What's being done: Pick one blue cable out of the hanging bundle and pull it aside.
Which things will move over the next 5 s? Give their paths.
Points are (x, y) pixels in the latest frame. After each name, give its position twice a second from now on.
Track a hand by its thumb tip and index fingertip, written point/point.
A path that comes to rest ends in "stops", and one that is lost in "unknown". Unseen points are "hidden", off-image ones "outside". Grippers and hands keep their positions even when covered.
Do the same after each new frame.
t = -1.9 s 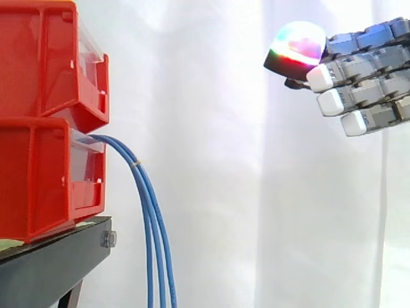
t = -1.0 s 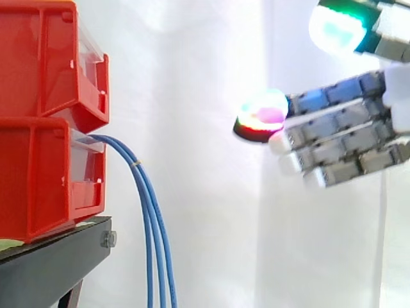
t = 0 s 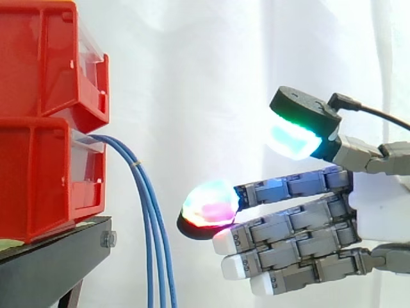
small yellow tie: (136, 164) (136, 164) (136, 164) (136, 164) (136, 164) (136, 163) (136, 162) (136, 161) (136, 159) (136, 157) (135, 154)
five-fingered robot hand: (282, 137)/(200, 207) (259, 178)/(186, 240) (219, 211)/(145, 269) (202, 213)/(123, 269) (193, 188)/(108, 251) (188, 179)/(103, 249) (188, 183)/(105, 258) (190, 193)/(112, 273) (188, 192)/(119, 270) (181, 176)/(115, 252) (168, 153)/(105, 232)

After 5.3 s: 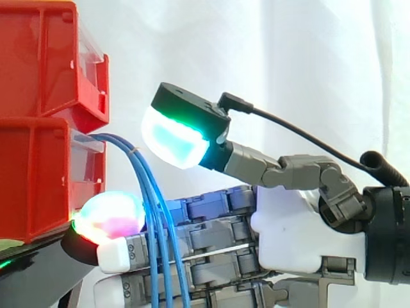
blue cable: (161, 200) (163, 200) (166, 200) (171, 199) (180, 196) (191, 190) (200, 183) (201, 182) (193, 188) (188, 192) (192, 187)
blue cable: (154, 203) (157, 203) (161, 202) (167, 201) (176, 199) (187, 193) (195, 186) (194, 185) (188, 191) (184, 195) (185, 193)
blue cable: (147, 207) (151, 206) (155, 206) (161, 204) (171, 202) (182, 197) (191, 189) (191, 188) (185, 194) (181, 198) (183, 194)
small yellow tie: (134, 151) (135, 152) (135, 153) (137, 152) (138, 150) (141, 144) (143, 136) (144, 135) (145, 144) (145, 150) (146, 144)
five-fingered robot hand: (159, 137)/(99, 218) (165, 155)/(108, 234) (171, 172)/(116, 251) (175, 180)/(127, 259) (178, 174)/(139, 254) (177, 144)/(142, 222) (171, 113)/(137, 181) (169, 114)/(135, 175) (171, 129)/(137, 195) (172, 139)/(138, 205) (167, 130)/(135, 180)

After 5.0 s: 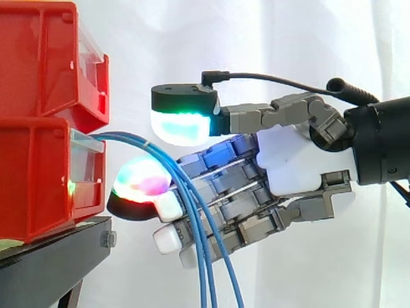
blue cable: (192, 187) (199, 182) (207, 178) (213, 175) (213, 175) (218, 174) (221, 174) (222, 174) (226, 169) (233, 164) (235, 169)
blue cable: (185, 193) (192, 188) (198, 184) (204, 180) (206, 180) (212, 178) (215, 178) (215, 179) (221, 173) (230, 167) (232, 171)
blue cable: (183, 194) (188, 191) (194, 188) (197, 186) (192, 188) (194, 189) (195, 190) (190, 192) (173, 199) (160, 203) (161, 202)
small yellow tie: (146, 144) (149, 140) (152, 135) (157, 132) (165, 136) (169, 141) (171, 145) (171, 151) (168, 172) (162, 179) (161, 179)
five-fingered robot hand: (167, 130)/(135, 180) (169, 127)/(140, 171) (171, 125)/(146, 163) (175, 125)/(152, 157) (185, 132)/(157, 160) (185, 133)/(164, 164) (183, 129)/(168, 167) (183, 128)/(169, 167) (185, 132)/(173, 161) (200, 129)/(182, 157) (211, 136)/(191, 168)

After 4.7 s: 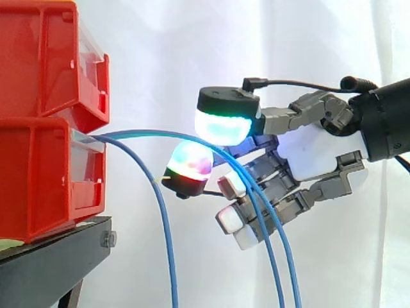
blue cable: (237, 164) (234, 173) (231, 182) (229, 186) (231, 178) (233, 168) (234, 158) (234, 155) (234, 151) (236, 144) (239, 137)
blue cable: (234, 167) (230, 175) (225, 182) (223, 185) (226, 175) (229, 166) (221, 164) (185, 183) (149, 203) stops
blue cable: (161, 202) (160, 203) (160, 204) (159, 204) (158, 204) (155, 204) (153, 204) (154, 204) stops
small yellow tie: (161, 179) (161, 179) (160, 179) (159, 179) (156, 176) (154, 173) (153, 171) (152, 177) (151, 182) (152, 184) (152, 186)
five-fingered robot hand: (209, 130)/(188, 159) (212, 141)/(194, 175) (215, 151)/(199, 191) (214, 151)/(200, 197) (202, 123)/(184, 176) (199, 111)/(176, 157) (198, 117)/(175, 143) (201, 111)/(182, 144) (205, 106)/(189, 146) (209, 106)/(195, 140) (213, 107)/(199, 133)

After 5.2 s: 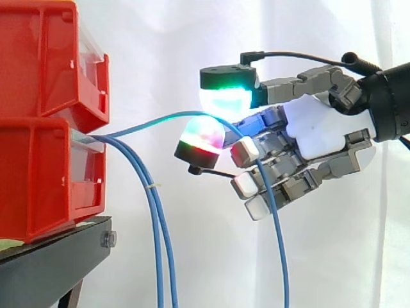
blue cable: (240, 135) (248, 148) (256, 162) (265, 176) (250, 164) (247, 158) (250, 154) (252, 153) (247, 162) (239, 175) (231, 189)
small yellow tie: (152, 186) (156, 193) (159, 199) (162, 205) (161, 205) (161, 205) (161, 205) (161, 205) (161, 206) stops
five-fingered robot hand: (215, 108)/(201, 130) (224, 126)/(211, 148) (234, 144)/(222, 165) (243, 162)/(232, 183) (241, 150)/(228, 173) (239, 142)/(223, 167) (239, 133)/(223, 160) (237, 123)/(225, 160) (239, 136)/(229, 173) (243, 161)/(232, 193) (248, 187)/(235, 212)

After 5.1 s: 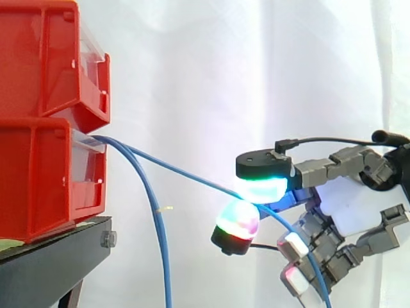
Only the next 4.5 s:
blue cable: (229, 192) (224, 202) (218, 213) (214, 207) stops
five-fingered robot hand: (249, 192)/(236, 216) (254, 211)/(239, 234) (259, 230)/(243, 253) (250, 212)/(231, 234) stops

